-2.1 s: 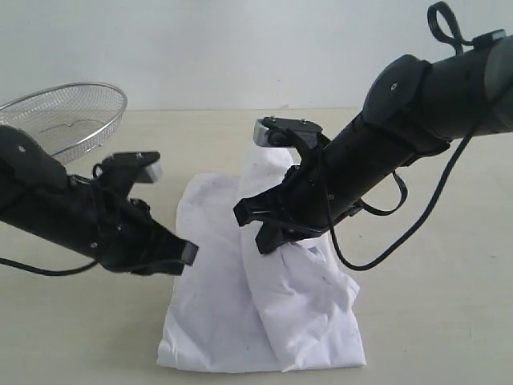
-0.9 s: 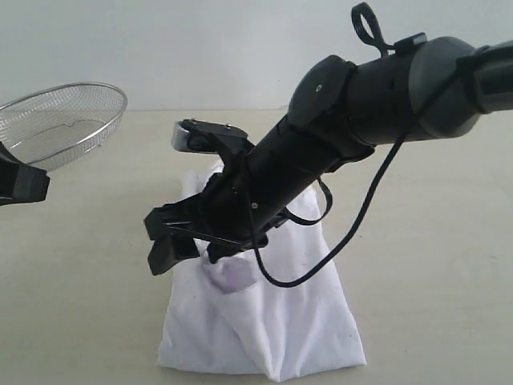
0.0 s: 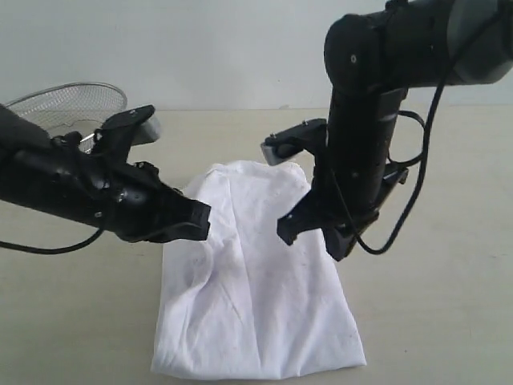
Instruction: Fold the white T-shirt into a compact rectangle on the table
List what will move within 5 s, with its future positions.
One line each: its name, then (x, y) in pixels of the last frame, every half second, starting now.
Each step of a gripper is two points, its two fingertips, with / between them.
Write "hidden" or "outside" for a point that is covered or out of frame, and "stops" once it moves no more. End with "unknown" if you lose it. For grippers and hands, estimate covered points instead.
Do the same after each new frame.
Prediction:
white T-shirt: (254, 278) (251, 278) (250, 278) (250, 278) (250, 279) (250, 280) (250, 280) (252, 276) (273, 254) (330, 193) (352, 155)
robot's left gripper: (199, 232)/(202, 232) (168, 234)/(171, 234) (187, 207)/(189, 207) (186, 208)/(188, 209) (198, 263)/(201, 264) (178, 331)/(181, 332) (158, 270)/(161, 271) (153, 273)/(156, 274) (153, 286)/(156, 287) (148, 256)/(151, 257) (145, 238)/(148, 239)
robot's right gripper: (327, 251)/(328, 251) (316, 292)/(316, 292) (324, 332)/(325, 332) (329, 337)/(330, 337) (310, 192)/(310, 192) (321, 175)/(322, 175) (289, 198)/(343, 195) (252, 220)/(303, 215) (288, 201)/(292, 200) (360, 137)/(365, 136) (367, 121)/(371, 120)

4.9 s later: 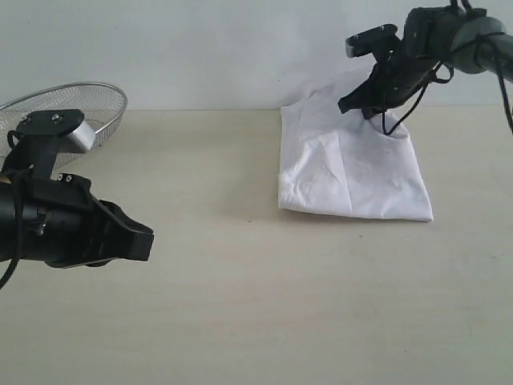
robot's left gripper: (145, 239)/(148, 240) (142, 230)/(145, 231) (141, 225)/(144, 225) (138, 212)/(141, 214) outside/(1, 149) outside stops
robot's right gripper: (368, 113)/(372, 112) (356, 117)/(401, 104) (373, 100)/(374, 100) (413, 102)/(414, 102) outside (384, 166)/(385, 166) (403, 213)/(404, 213) outside outside outside outside

